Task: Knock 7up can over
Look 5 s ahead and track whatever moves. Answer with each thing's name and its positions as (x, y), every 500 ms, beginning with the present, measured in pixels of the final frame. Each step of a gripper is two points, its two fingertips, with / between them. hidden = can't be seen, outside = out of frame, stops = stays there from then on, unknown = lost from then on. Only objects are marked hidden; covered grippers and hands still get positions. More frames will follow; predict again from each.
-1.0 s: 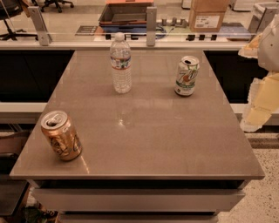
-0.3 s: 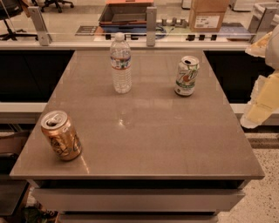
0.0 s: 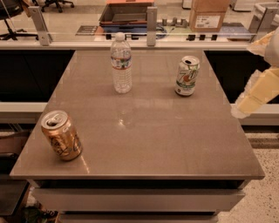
robot gripper: (236, 114)/(248, 48) (217, 111)/(243, 58) (208, 101)/(243, 54) (207, 101)/(243, 54) (194, 101)/(229, 57) (180, 101)/(213, 61) (174, 98)/(206, 61) (171, 97)/(202, 60) (172, 98)/(202, 62) (172, 93)/(198, 64) (174, 86)/(185, 70)

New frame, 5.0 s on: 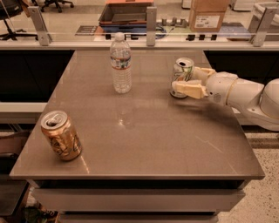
white and green 7up can: (182, 78) (179, 78) (178, 78) (179, 75) (180, 71) (184, 67) (191, 64) (195, 73) (194, 87) (192, 94) (189, 95)
robot gripper: (174, 86)/(185, 70) (172, 84)/(183, 70) (172, 85)/(182, 70) (173, 81)/(182, 67) (174, 78)/(183, 64) (178, 73)/(185, 60) (184, 70)/(190, 58) (188, 79)/(193, 67) (186, 93)/(191, 80) (183, 101)/(190, 88) (182, 103)/(188, 89)

